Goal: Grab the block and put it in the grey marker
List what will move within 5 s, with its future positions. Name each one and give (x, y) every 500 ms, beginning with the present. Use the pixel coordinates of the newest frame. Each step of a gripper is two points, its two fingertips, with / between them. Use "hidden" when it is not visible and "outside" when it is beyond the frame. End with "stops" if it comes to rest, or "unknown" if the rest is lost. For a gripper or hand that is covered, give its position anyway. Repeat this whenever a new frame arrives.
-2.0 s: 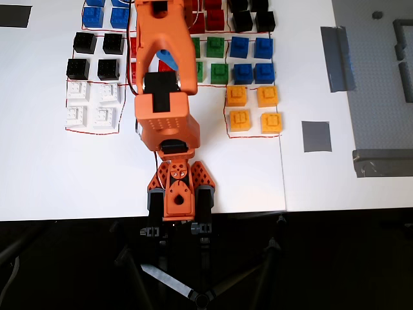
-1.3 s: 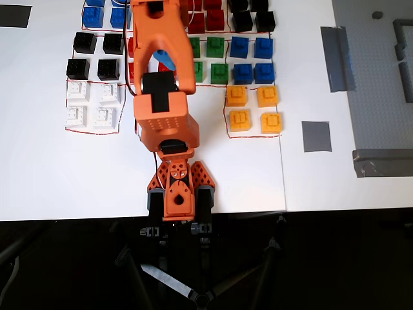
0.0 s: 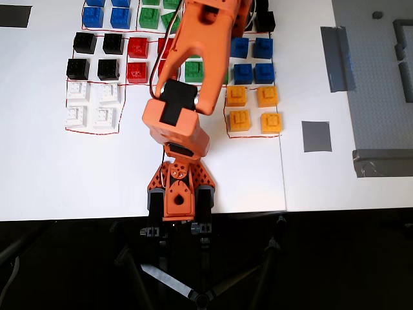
green block: (219, 73) (219, 73) (219, 73) (219, 73) hidden hidden (219, 83) hidden hidden hidden hidden
robot gripper: (213, 50)/(220, 44) (210, 56)/(217, 39) (209, 64)/(218, 45) (210, 75)/(220, 58) (211, 82)/(222, 65) (212, 85)/(222, 70) (211, 85)/(221, 72) (206, 72)/(216, 59) (205, 49)/(216, 37) (249, 67)/(253, 53) (280, 98)/(281, 83)

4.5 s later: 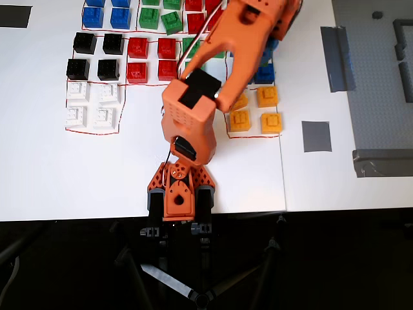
green block: hidden hidden (315, 127) (313, 132) (313, 138) (314, 138) (315, 135) stops
robot gripper: (249, 67)/(253, 53) (280, 98)/(281, 83) (310, 128)/(309, 113) (315, 139)/(314, 124) (315, 146)/(314, 129) (321, 143)/(319, 123) (328, 130)/(326, 110) (295, 86)/(296, 66) (229, 51)/(238, 34) (195, 49)/(206, 36) (177, 59)/(185, 50)

